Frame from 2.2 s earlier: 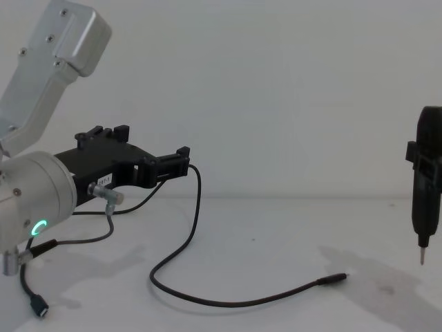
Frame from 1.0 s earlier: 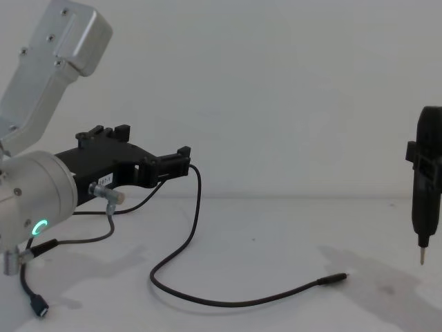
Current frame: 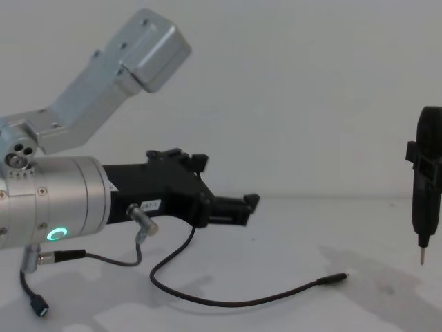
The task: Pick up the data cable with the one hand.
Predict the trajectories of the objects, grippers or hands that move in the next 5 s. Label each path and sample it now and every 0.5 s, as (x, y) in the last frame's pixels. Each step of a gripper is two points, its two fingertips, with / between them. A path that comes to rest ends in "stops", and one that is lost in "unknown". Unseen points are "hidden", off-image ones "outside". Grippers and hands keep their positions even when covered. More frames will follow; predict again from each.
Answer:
black data cable: (178, 243) (178, 243) (178, 243) (178, 243) (178, 243) (178, 243) (178, 243) (175, 242) (172, 241) (170, 240) (169, 237)
left gripper: (253, 203)/(202, 163) (284, 258)/(244, 203) (294, 273)/(255, 220) (302, 286)/(263, 234) (301, 289)/(261, 241) (297, 292)/(256, 246) (294, 297)/(252, 252) (289, 291)/(259, 258) (286, 289)/(260, 261) (282, 287)/(262, 264) (280, 279)/(264, 262)

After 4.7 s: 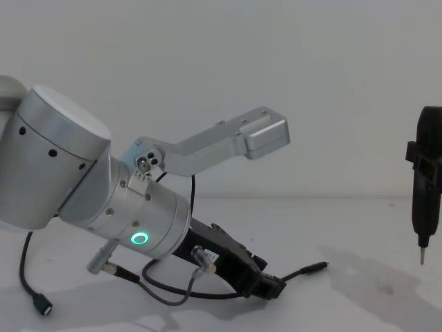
black data cable: (169, 239) (168, 235) (168, 231) (168, 225) (169, 216) (171, 209) (172, 203) stops
black voltage tester pen: (428, 180) (429, 168) (430, 156) (430, 123) (430, 59) (418, 43) (404, 31) (388, 28) (380, 30) (380, 33) (380, 35)
left gripper: (281, 286)/(262, 265) (279, 275)/(265, 260) (276, 265)/(268, 255) (277, 239)/(272, 232) (283, 190)/(278, 182) (283, 176)/(278, 167) (284, 165)/(278, 157) stops
right gripper: (419, 164)/(411, 151) (421, 151)/(412, 139) (423, 139)/(414, 127) (426, 102)/(416, 91) (432, 29)/(421, 18) (422, 14)/(411, 7) (412, 5)/(401, 0) (399, 5)/(388, 0) (389, 6)/(378, 0) (385, 10)/(372, 1) (385, 12)/(371, 2)

